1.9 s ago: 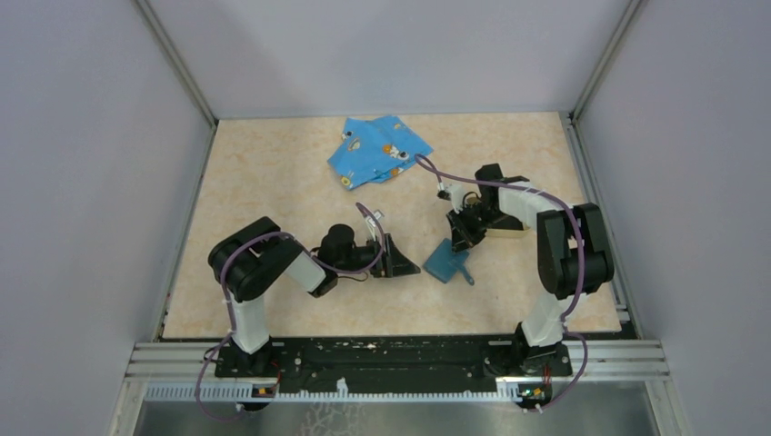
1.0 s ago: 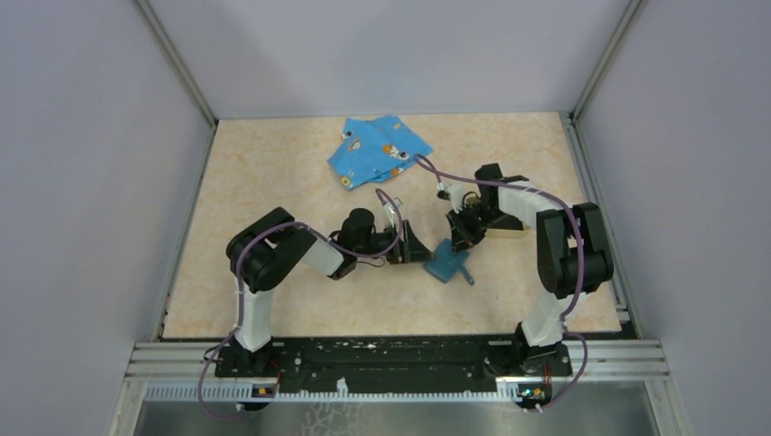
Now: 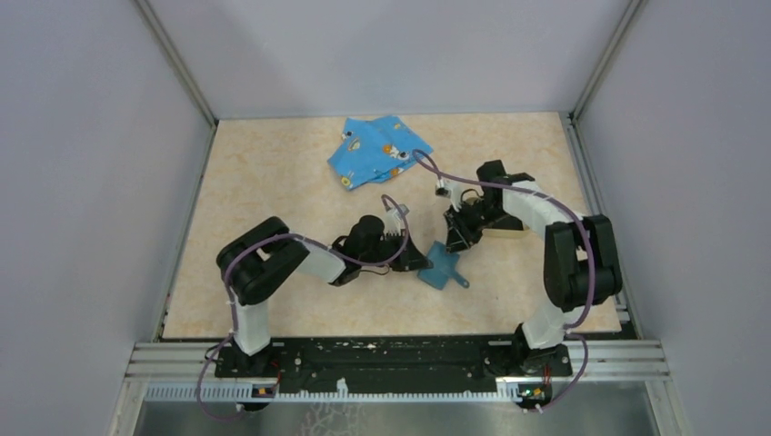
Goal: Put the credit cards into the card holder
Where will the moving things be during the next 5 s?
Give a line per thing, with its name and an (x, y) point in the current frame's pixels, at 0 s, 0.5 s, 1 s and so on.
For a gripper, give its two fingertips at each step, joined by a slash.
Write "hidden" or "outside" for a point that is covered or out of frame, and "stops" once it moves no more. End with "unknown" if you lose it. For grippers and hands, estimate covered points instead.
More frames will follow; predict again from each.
teal card holder: (440, 265) (401, 237) (394, 239) (390, 240) (398, 249) (405, 257) stops
robot's left gripper: (430, 263)/(430, 263) (400, 238)/(400, 238) (392, 245)/(392, 245) (383, 228)/(383, 228) (402, 257)/(409, 264) (414, 262)/(442, 284) (355, 261)/(380, 271) (356, 247)/(376, 255) (355, 247)/(372, 255) (360, 243)/(373, 251) (372, 243)/(380, 247)
robot's right gripper: (445, 252)/(448, 249) (463, 216)/(468, 209) (476, 206)/(483, 201) (476, 206)/(483, 200) (475, 206)/(483, 200) (467, 213)/(473, 208) (441, 265)/(440, 255) (441, 267)/(437, 255) (423, 255)/(418, 245) stops

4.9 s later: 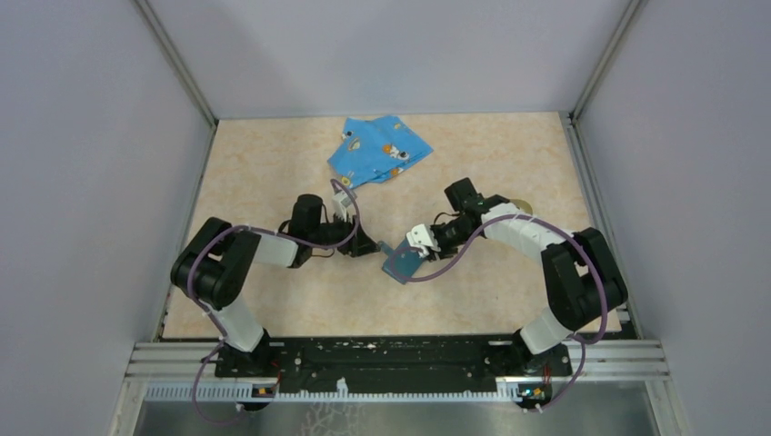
robot's left gripper: (371, 242)/(379, 247) (379, 245)/(380, 246) (379, 244)/(380, 245) (379, 243)/(380, 244) (381, 241)/(381, 241) (379, 243)/(379, 243) (380, 244)/(380, 244) (391, 245)/(391, 245) (402, 251)/(402, 251) stops
robot's right gripper: (422, 260)/(418, 251) (422, 260)/(418, 251) (422, 261)/(419, 253) (422, 261)/(419, 253) (422, 263)/(419, 255) (416, 266)/(413, 258) (407, 252)/(406, 249) (403, 246)/(403, 244) (402, 248)/(403, 246) (412, 229)/(413, 226) (421, 273)/(414, 258)

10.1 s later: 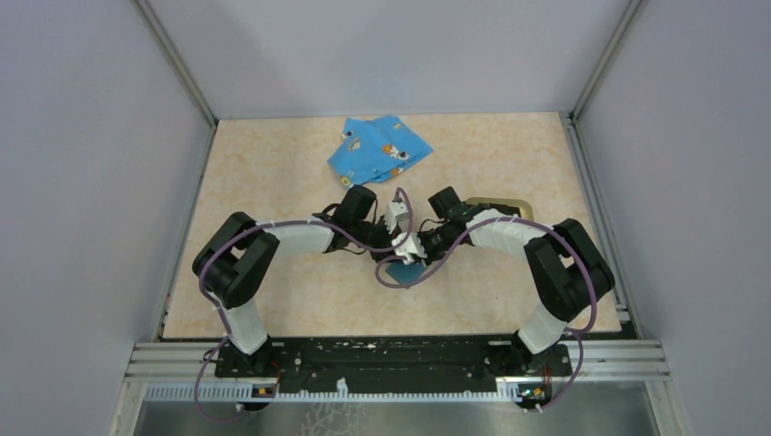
robot's right gripper: (412, 263)/(410, 259) (412, 262)/(410, 259) (413, 259)/(410, 253) (408, 265)/(406, 260) (408, 263)/(408, 262) (408, 264)/(407, 264) (407, 266)/(407, 265) (407, 266)/(406, 265) (407, 267)/(406, 267) (407, 269)/(406, 269) (415, 283)/(402, 268)

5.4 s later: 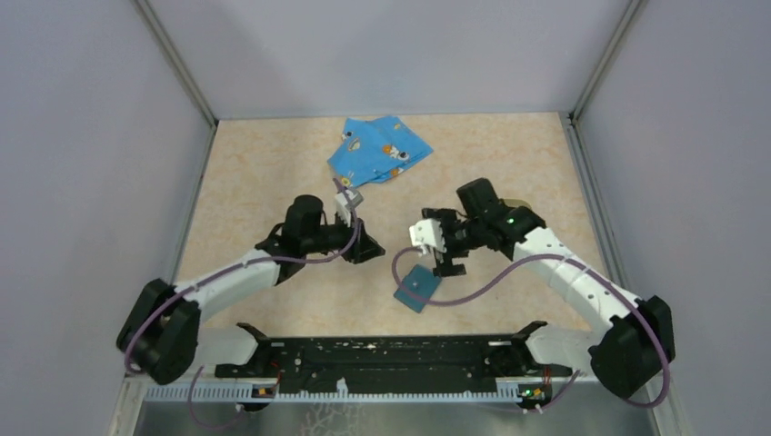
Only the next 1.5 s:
robot's left gripper: (378, 244)/(385, 251) (341, 231)/(357, 251) (337, 237)/(353, 253) (333, 239)/(348, 255)
robot's right gripper: (433, 268)/(426, 230) (455, 188)/(484, 163) (464, 174)/(499, 161) (466, 174)/(500, 161)

